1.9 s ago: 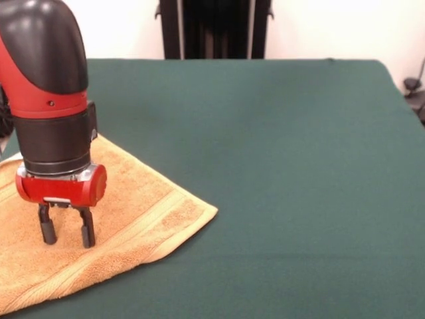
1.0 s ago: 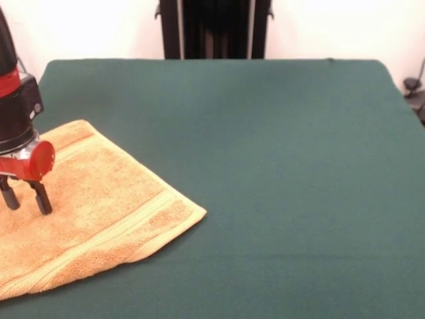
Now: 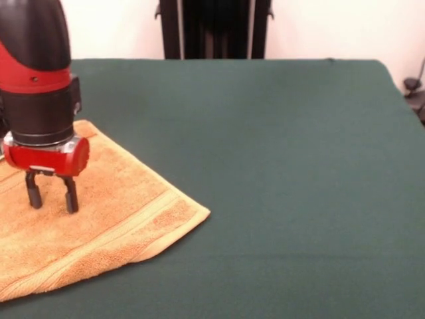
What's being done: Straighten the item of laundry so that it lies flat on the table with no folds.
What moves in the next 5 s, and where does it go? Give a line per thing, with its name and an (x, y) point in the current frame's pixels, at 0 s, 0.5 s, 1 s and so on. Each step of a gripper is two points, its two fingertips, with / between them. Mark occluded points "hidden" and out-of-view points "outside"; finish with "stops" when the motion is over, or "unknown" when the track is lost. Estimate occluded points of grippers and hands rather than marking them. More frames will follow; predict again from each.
orange towel: (69, 210) (71, 209) (73, 208) (73, 207) (73, 207) (73, 207) (73, 207) (73, 207) (71, 212) (65, 223) (61, 228)
robot gripper: (37, 207)/(73, 211) (66, 194)/(101, 199) (88, 183)/(122, 188) (99, 175)/(131, 181) (107, 169)/(139, 175) (122, 149)/(152, 154) (136, 126)/(164, 131) (141, 131)/(170, 136) (114, 165)/(145, 170) (78, 194)/(112, 201) (73, 199)/(108, 207)

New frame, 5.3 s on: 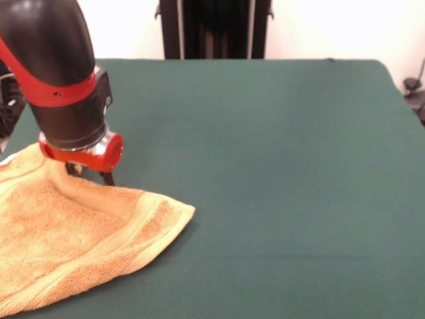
robot gripper: (78, 193)/(114, 202) (102, 136)/(135, 142) (91, 88)/(127, 95) (42, 142)/(81, 151) (44, 219)/(78, 229) (40, 227)/(74, 237) (45, 226)/(78, 236) (35, 226)/(67, 236) (21, 218)/(52, 228) (40, 195)/(72, 205) (64, 182)/(95, 191)

